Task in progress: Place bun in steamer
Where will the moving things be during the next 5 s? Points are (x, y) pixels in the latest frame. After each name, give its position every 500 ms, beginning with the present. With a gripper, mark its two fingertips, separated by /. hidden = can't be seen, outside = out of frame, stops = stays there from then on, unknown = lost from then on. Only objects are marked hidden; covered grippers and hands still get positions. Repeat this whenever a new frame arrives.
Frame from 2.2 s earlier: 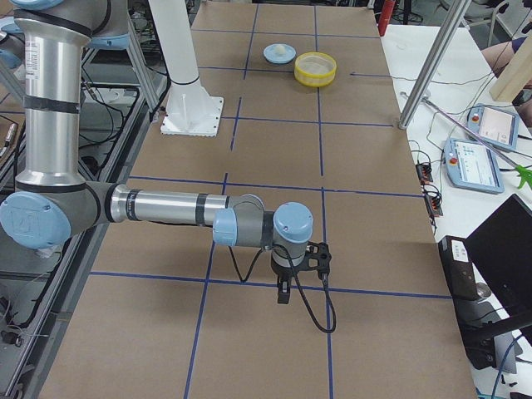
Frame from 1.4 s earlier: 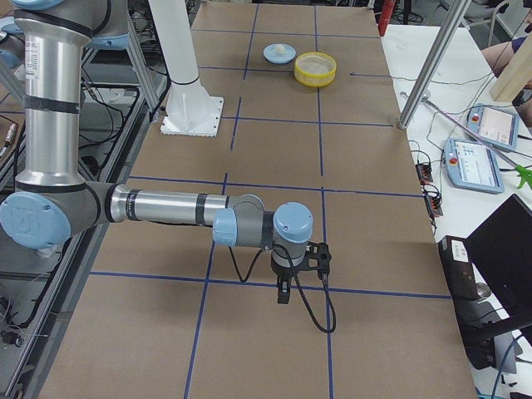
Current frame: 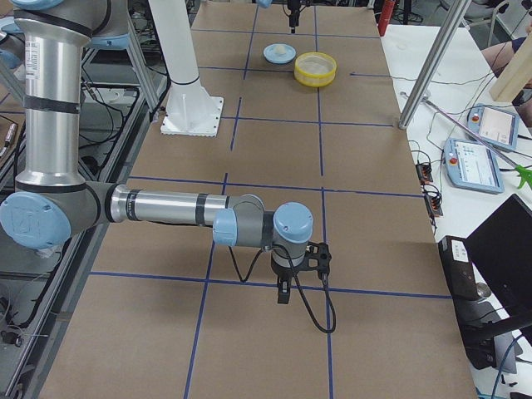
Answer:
white bun: (279, 51) (279, 51) (279, 51) (279, 51) (279, 51) (279, 51) (279, 51) (279, 51) (279, 50) (284, 50) (292, 50)
robot's left gripper: (295, 30)/(291, 37) (287, 44)/(283, 51) (281, 47)/(278, 54) (278, 50)/(275, 57) (279, 50)/(276, 57) (279, 51)/(277, 57) (279, 52)/(277, 57) (279, 53)/(277, 57) (279, 54)/(277, 57) (280, 52)/(279, 55) (288, 54)/(287, 56)

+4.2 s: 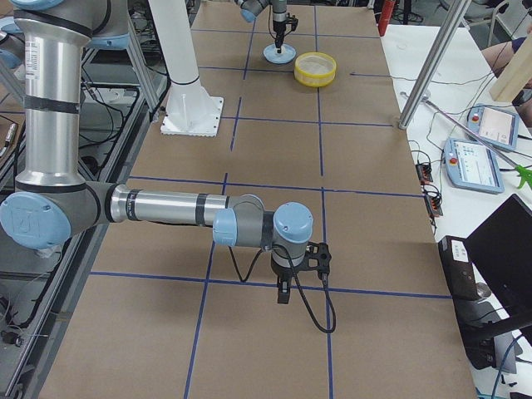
white bun: (279, 50) (287, 50) (294, 50) (301, 51) (305, 57) (309, 62) stops
robot's left gripper: (279, 54)/(278, 57) (281, 52)/(280, 54) (293, 55)/(293, 57) (304, 59)/(304, 61) (310, 66)/(310, 68) (310, 68)/(311, 71) (309, 70)/(310, 73) (309, 69)/(310, 74) (314, 57)/(317, 65) (317, 21)/(317, 28) outside/(303, 2)

